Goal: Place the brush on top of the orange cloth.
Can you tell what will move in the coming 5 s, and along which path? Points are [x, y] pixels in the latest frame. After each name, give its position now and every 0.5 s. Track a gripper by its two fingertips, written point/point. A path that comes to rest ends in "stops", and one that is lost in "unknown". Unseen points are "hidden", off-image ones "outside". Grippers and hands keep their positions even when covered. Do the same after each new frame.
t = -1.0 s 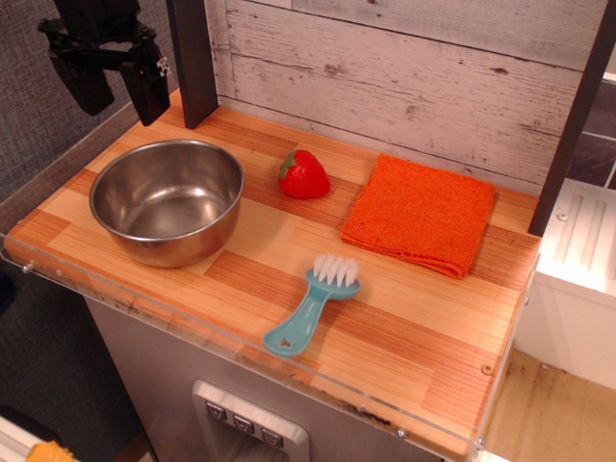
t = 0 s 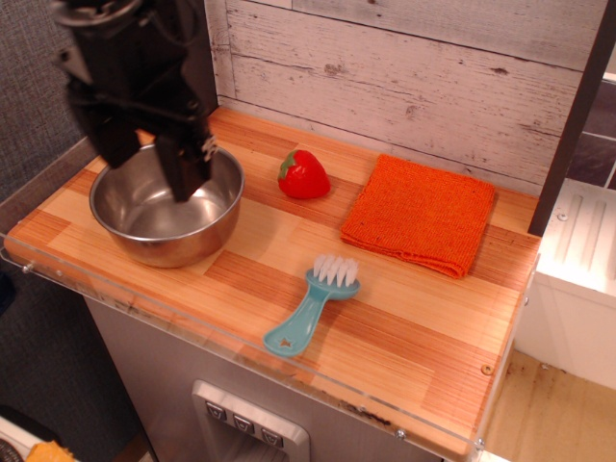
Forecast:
teal brush with white bristles: [313, 304] [313, 304] [313, 304] [313, 305] [314, 307] [309, 301] [316, 238] [389, 194] [414, 198] stops
black robot gripper: [119, 163]/[186, 196] [190, 252]/[261, 288] [246, 325]/[315, 364] [252, 336]/[311, 372] [257, 340]/[305, 372] [254, 336]/[292, 361] [256, 273]/[293, 299] [338, 232]/[378, 250] [374, 232]/[417, 246] [372, 227]/[429, 246] [366, 203]/[436, 224]

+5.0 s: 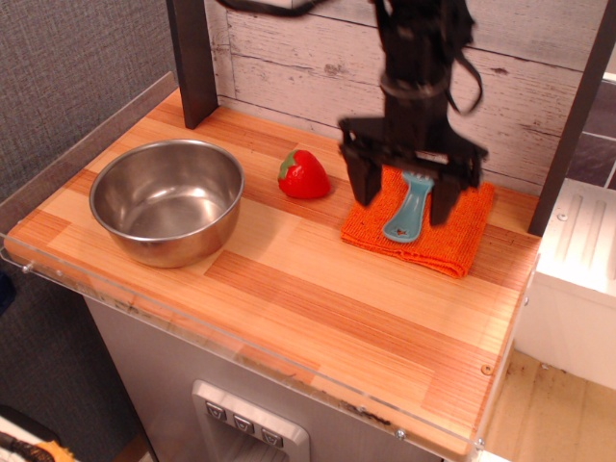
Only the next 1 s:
black robot gripper: [366, 203]/[436, 224] [235, 192]/[298, 220] [189, 226]/[246, 256]

